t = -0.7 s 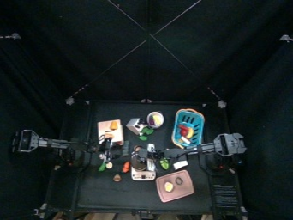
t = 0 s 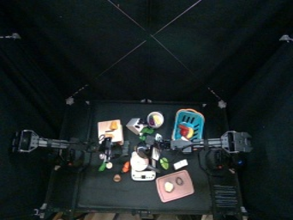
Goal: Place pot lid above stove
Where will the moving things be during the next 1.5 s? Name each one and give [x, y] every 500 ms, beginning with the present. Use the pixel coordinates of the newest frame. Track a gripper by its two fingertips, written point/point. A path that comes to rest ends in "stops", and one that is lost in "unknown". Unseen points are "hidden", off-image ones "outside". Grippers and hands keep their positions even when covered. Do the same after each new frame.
dark pot lid: [143, 150] [154, 139] [157, 142] [157, 145]
right gripper: [141, 147]/[141, 150] [152, 137]/[151, 139] [156, 140]/[155, 143] [157, 142]/[156, 144]

